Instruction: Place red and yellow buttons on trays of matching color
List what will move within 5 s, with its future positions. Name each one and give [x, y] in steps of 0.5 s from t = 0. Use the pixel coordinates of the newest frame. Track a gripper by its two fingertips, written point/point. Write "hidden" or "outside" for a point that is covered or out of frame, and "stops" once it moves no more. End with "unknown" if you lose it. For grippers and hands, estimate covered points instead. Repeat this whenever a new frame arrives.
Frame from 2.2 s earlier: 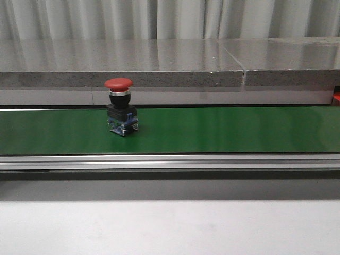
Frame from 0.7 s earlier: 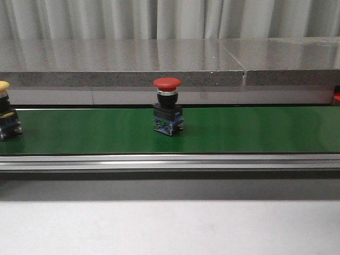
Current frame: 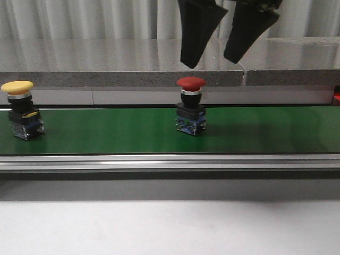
red mushroom push button: [191, 106] [205, 106] [238, 55] hidden hidden hidden hidden hidden hidden hidden hidden
yellow mushroom push button: [23, 110] [38, 110] [55, 110] [69, 110] [84, 109] [99, 109] [114, 109] [129, 109] [145, 109] [163, 109] [179, 109]
robot's right gripper: [206, 61]/[239, 58] [200, 100]/[215, 96] [229, 50]/[247, 49] outside outside outside outside outside outside stops

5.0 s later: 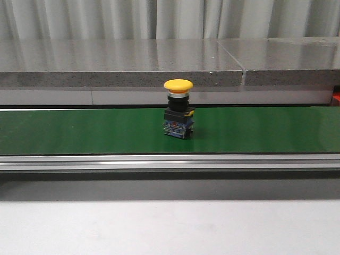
yellow mushroom push button: [179, 109] [195, 109] [211, 108] [227, 108] [237, 95] [279, 65] hidden hidden hidden hidden hidden
robot's right gripper: outside outside [324, 67]/outside [247, 84]/[269, 82] [234, 96]/[249, 94] [264, 43]/[283, 45] outside outside stops

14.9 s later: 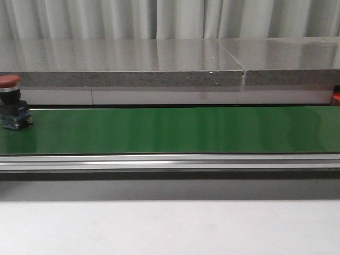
red mushroom push button: [12, 103] [28, 102] [45, 102] [60, 102] [75, 102] [91, 101] [105, 101] [119, 101] [134, 101] [148, 101] [163, 101]
yellow mushroom push button: hidden hidden hidden hidden hidden hidden hidden hidden [1, 112] [7, 109] [20, 108]
robot's right gripper: outside outside outside outside outside outside outside outside outside outside [273, 3]/[305, 3]

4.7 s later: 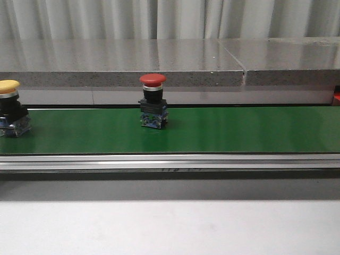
red mushroom push button: [154, 101] [169, 101] [185, 100] [198, 100] [227, 62] hidden hidden hidden hidden hidden hidden
yellow mushroom push button: [11, 108] [27, 108] [43, 108] [56, 108] [70, 108] [85, 108] [102, 108] [117, 107] [134, 107] [149, 107] [165, 107]
robot's right gripper: outside [239, 23]/[272, 21] [203, 70]/[226, 64] [197, 92]/[214, 84] [217, 60]/[234, 57] [325, 22]/outside outside outside outside outside outside

